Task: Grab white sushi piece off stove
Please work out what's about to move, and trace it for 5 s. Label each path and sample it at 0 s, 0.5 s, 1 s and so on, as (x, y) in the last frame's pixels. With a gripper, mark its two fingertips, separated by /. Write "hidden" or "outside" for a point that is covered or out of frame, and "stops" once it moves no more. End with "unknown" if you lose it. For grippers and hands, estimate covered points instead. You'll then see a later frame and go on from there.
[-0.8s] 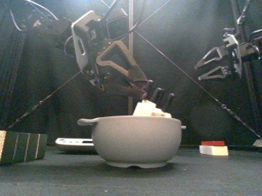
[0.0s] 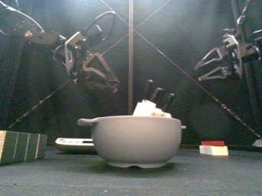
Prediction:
robot's left gripper: (120, 89)/(121, 77) (98, 106)/(103, 101) (96, 118)/(100, 116) (93, 117)/(96, 116) (93, 119)/(95, 118) (93, 122)/(96, 121) (97, 122)/(101, 122) (102, 116)/(106, 115) (103, 114)/(108, 112) (109, 118)/(112, 117) (110, 122)/(113, 122)

